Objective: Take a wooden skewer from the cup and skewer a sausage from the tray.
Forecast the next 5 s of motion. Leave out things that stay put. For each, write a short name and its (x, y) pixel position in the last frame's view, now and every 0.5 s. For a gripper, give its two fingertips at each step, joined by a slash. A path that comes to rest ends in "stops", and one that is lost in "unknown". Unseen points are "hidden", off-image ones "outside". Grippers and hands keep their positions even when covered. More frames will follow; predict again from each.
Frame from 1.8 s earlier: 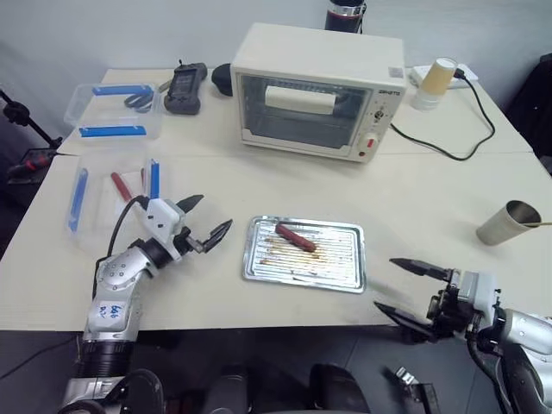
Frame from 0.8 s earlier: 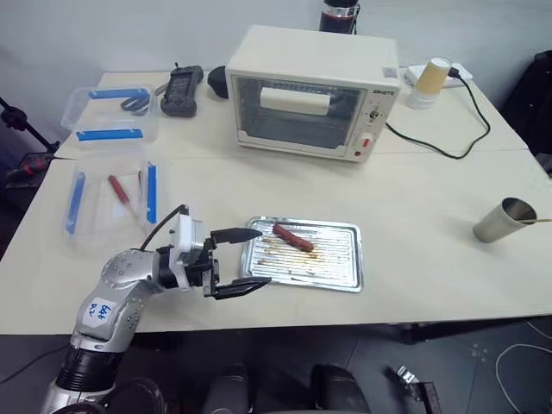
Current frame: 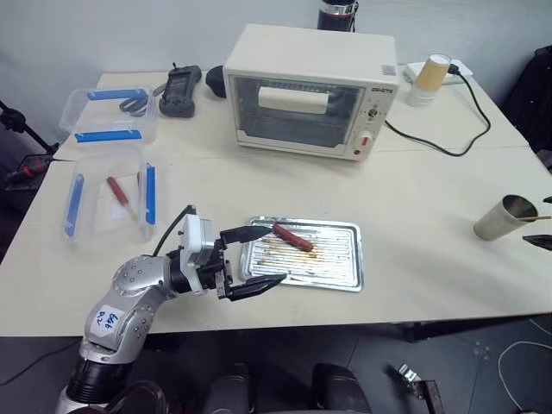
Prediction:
wooden skewer: (524, 219) (524, 219) (524, 219) (524, 219) (524, 218) (524, 217) (527, 206) (511, 170) (367, 201) (315, 225) (306, 233)
left gripper: (273, 229)/(287, 276) (272, 228)/(286, 273) (272, 225)/(286, 271) (272, 223)/(288, 268) (270, 223)/(287, 268) (269, 224)/(285, 268) (270, 223)/(286, 266) (269, 225)/(284, 268) (280, 214)/(293, 257) (294, 207)/(306, 249) (303, 217)/(308, 236)
right gripper: (543, 201)/(522, 238) (532, 205)/(516, 233) (536, 203)/(529, 217) (548, 198)/(544, 204) (544, 203)/(540, 210) (540, 209)/(536, 216) (545, 200)/(544, 204) (542, 163)/(541, 166) (406, 190)/(407, 194) (349, 213)/(350, 218) (336, 221)/(337, 226)

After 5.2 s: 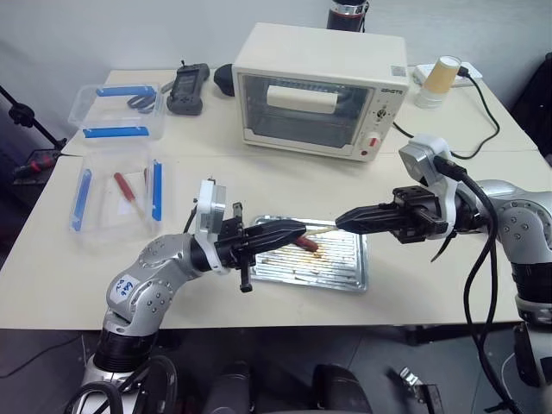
wooden skewer: (305, 233) (305, 235) (306, 235) (278, 237) (226, 242) (173, 246) (177, 247) (181, 248) (194, 251) (211, 259) (229, 266)
red sausage: (298, 238) (298, 238) (298, 238) (298, 238) (295, 238) (292, 238) (289, 240) (283, 242) (285, 243) (294, 244) (303, 246)
metal cup: hidden hidden hidden hidden hidden (503, 210) (503, 209) (499, 206) (496, 205) stops
left gripper: (305, 225)/(306, 229) (308, 224)/(315, 249) (310, 232)/(310, 237) (274, 235)/(275, 241) (223, 239)/(225, 244) (172, 243)/(174, 247) (176, 245)/(178, 248) (181, 246)/(183, 249) (193, 249)/(196, 253) (210, 256)/(212, 261) (227, 263)/(229, 268)
right gripper: (335, 222)/(336, 227) (335, 223)/(336, 228) (336, 223)/(337, 228) (351, 204)/(354, 226) (322, 207)/(318, 235) (293, 211)/(282, 244) (279, 223)/(270, 247) (271, 233)/(268, 248) (271, 237)/(270, 249) (278, 239)/(278, 251) (286, 241)/(286, 252)

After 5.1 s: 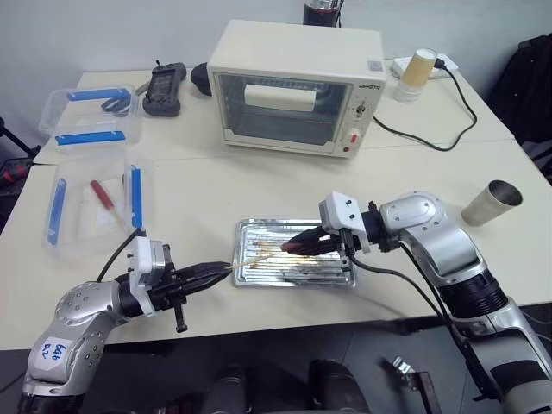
wooden skewer: (232, 267) (237, 267) (241, 267) (243, 267) (244, 268) (246, 267) (249, 265) (252, 264) (255, 265) (259, 266) (275, 270)
red sausage: (304, 246) (305, 248) (307, 250) (309, 251) (309, 252) (311, 252) (314, 250) (313, 252) (312, 256) (315, 260) (326, 268)
left gripper: (230, 264)/(232, 270) (235, 263)/(236, 270) (239, 264)/(240, 271) (240, 264)/(241, 271) (241, 264)/(242, 271) (244, 263)/(244, 270) (246, 262)/(247, 268) (250, 261)/(251, 267) (253, 261)/(254, 268) (256, 262)/(257, 268) (272, 266)/(272, 271)
right gripper: (287, 241)/(288, 253) (288, 245)/(288, 256) (289, 248)/(290, 259) (291, 249)/(292, 260) (291, 250)/(292, 261) (292, 249)/(293, 260) (295, 248)/(296, 259) (295, 250)/(296, 261) (294, 253)/(294, 266) (297, 257)/(297, 270) (291, 260)/(294, 275)

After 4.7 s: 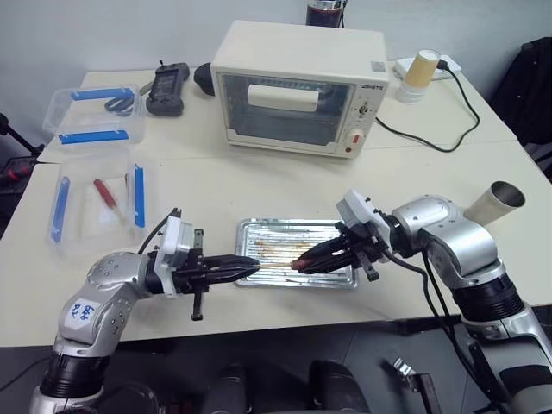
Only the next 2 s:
wooden skewer: (261, 267) (284, 272) (237, 255) (122, 203) (75, 179)
red sausage: (317, 261) (332, 272) (280, 244) (142, 178) (79, 153)
left gripper: (259, 262)/(260, 268) (280, 268)/(281, 273) (233, 252)/(234, 258) (119, 204)/(123, 207) (72, 182)/(77, 183)
right gripper: (298, 259)/(298, 272) (286, 261)/(290, 277) (319, 240)/(324, 275) (353, 199)/(342, 244) (355, 179)/(334, 224)

